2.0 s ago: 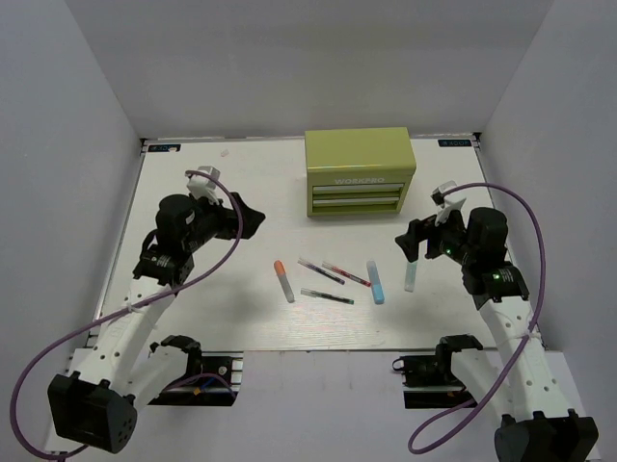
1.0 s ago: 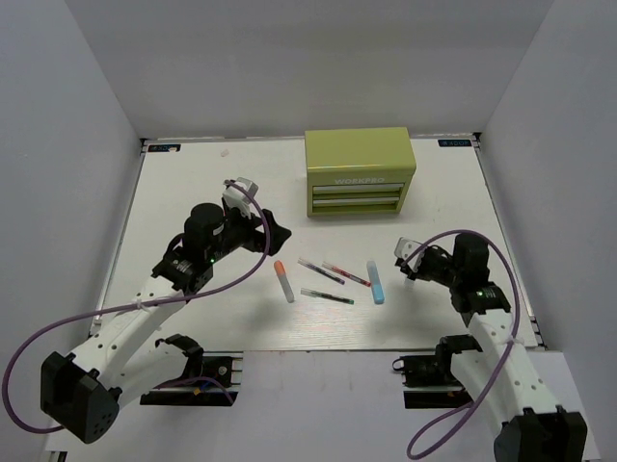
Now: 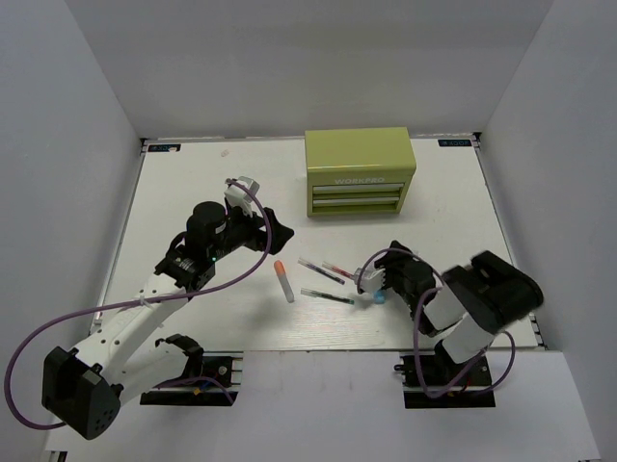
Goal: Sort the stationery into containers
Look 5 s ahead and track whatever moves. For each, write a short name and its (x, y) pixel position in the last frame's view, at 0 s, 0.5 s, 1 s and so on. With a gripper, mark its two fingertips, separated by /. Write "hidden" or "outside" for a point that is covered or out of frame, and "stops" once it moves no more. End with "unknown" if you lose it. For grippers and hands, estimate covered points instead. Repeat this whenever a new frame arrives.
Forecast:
robot's left gripper: (268, 221)/(293, 231) (268, 221)/(293, 231) (269, 222)/(293, 232) (270, 222)/(294, 233) (269, 222)/(294, 232) (270, 222)/(295, 233) (277, 226)/(300, 237) (287, 240)/(304, 241) (298, 227)/(305, 220) (318, 217)/(325, 209) (331, 208)/(337, 201)
robot's right gripper: (392, 248)/(393, 240) (384, 228)/(384, 222) (377, 223)/(378, 216) (369, 215)/(369, 209) (359, 211)/(359, 205) (370, 207)/(374, 200) (371, 195)/(381, 187) (365, 202)/(374, 197) (375, 197)/(387, 193) (382, 192)/(388, 190) (392, 189)/(395, 188)

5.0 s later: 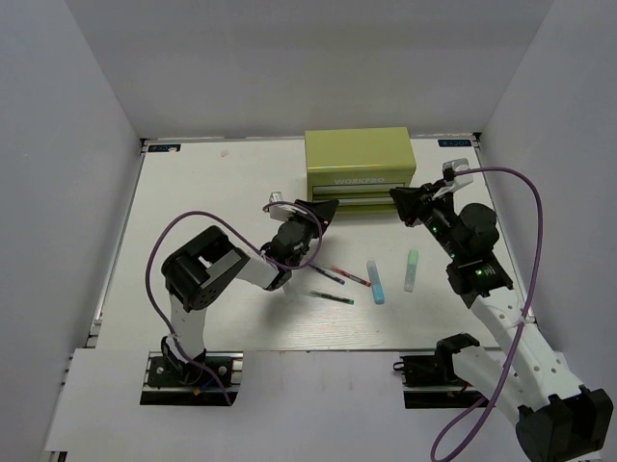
robot's left gripper: (331, 208)/(336, 200) (333, 202)/(337, 195) (332, 200)/(336, 192) (332, 193)/(335, 186) (330, 194)/(333, 188) (332, 192)/(334, 187) (332, 190)/(334, 185) stops
robot's right gripper: (392, 188)/(395, 187) (396, 186)/(400, 185) (397, 186)/(401, 185) (399, 185)/(402, 184) (400, 185)/(403, 184) stops

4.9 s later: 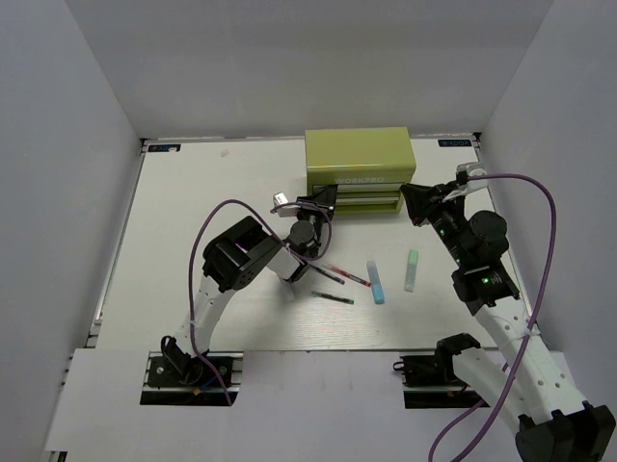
robot's left gripper: (334, 186)/(334, 184) (334, 188)/(334, 187) (334, 193)/(334, 191) (334, 195)/(335, 193) (334, 194)/(335, 192) (333, 194)/(334, 192) (333, 194)/(334, 192) (333, 194)/(334, 192) (332, 193)/(333, 191) (333, 196)/(334, 195) (332, 208)/(333, 206)
robot's right gripper: (404, 184)/(406, 184) (404, 184)/(406, 184) (404, 184)/(406, 184) (401, 185)/(404, 184) (375, 199)/(399, 185) (367, 188)/(386, 159) (365, 196)/(371, 167) (363, 190)/(368, 164) (363, 176)/(366, 160) stops

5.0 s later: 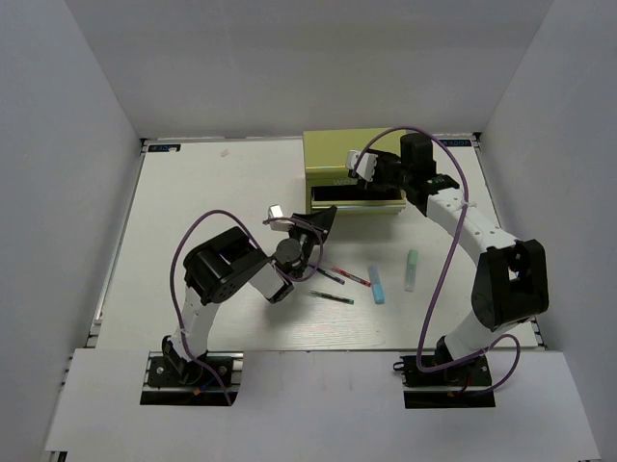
blue highlighter: (375, 282) (375, 282) (375, 282) (375, 282) (375, 282) (375, 282) (374, 280) (380, 286) (381, 267) hidden hidden
robot's left gripper: (332, 209)/(333, 207) (324, 227)/(324, 227) (315, 228)/(320, 224) (304, 195)/(327, 191) (281, 216)/(293, 221) (277, 229)/(304, 245) (278, 229)/(305, 245) (278, 230)/(305, 247) (277, 230)/(305, 246) (279, 233)/(306, 249) (280, 236)/(307, 252)
robot's right gripper: (363, 174)/(366, 159) (361, 177)/(369, 153) (367, 185)/(376, 155) (378, 210)/(393, 180) (373, 260)/(383, 245) (372, 279)/(389, 261) (371, 284)/(386, 268) (372, 282)/(377, 276) (371, 272)/(373, 269) (353, 216)/(354, 211) (344, 193)/(345, 188)

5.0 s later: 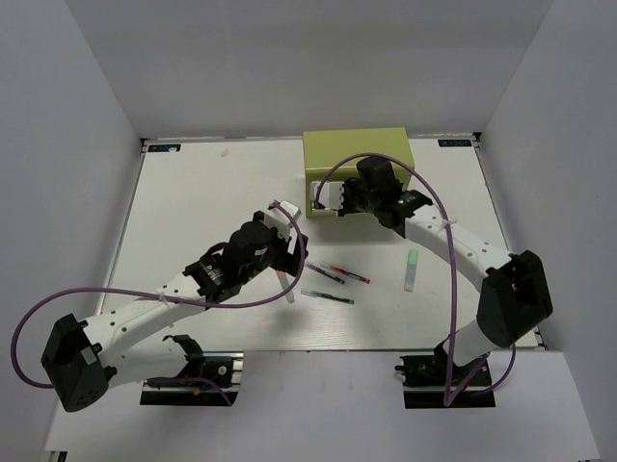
orange highlighter: (284, 281) (284, 281) (284, 281) (284, 281) (285, 280) (288, 253) hidden hidden hidden hidden (355, 202)
robot's left gripper: (280, 236)/(307, 252) (280, 238)/(308, 252) (278, 256)/(298, 256) (266, 280)/(292, 273) (278, 275)/(290, 272) (283, 252)/(291, 252) (332, 191)/(337, 197) (354, 187)/(357, 194) (349, 172)/(358, 189) (338, 160)/(358, 185) (276, 190)/(309, 199)
robot's right gripper: (344, 193)/(345, 188) (341, 197)/(343, 183) (365, 185)/(365, 185) (376, 213)/(380, 210) (381, 216)/(385, 213) (376, 224)/(393, 211) (390, 219)/(390, 219) (394, 220)/(394, 220) (395, 219)/(396, 218) (395, 222)/(403, 217) (389, 239)/(403, 232)

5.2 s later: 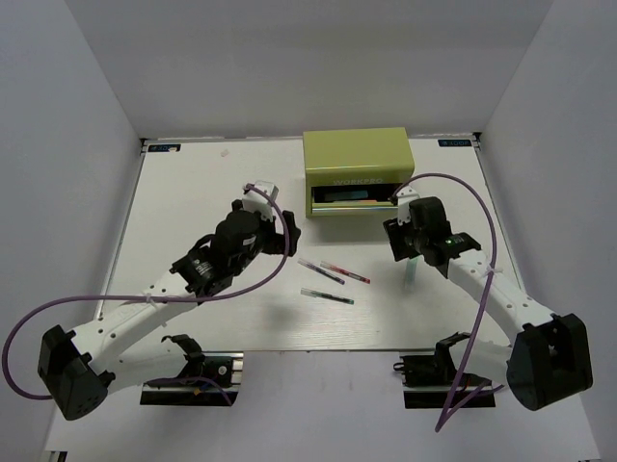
green highlighter: (411, 270) (411, 270) (408, 272) (399, 278) (382, 240) (372, 205) hidden hidden hidden hidden hidden
robot's right gripper: (393, 247)/(411, 240) (405, 268)/(422, 260) (404, 275)/(418, 266) (396, 285)/(399, 282) (382, 233)/(384, 228) (367, 200)/(368, 194) (361, 195)/(365, 180) (356, 191)/(356, 191) (352, 217)/(352, 217) (354, 202)/(354, 202) (353, 187)/(353, 187)

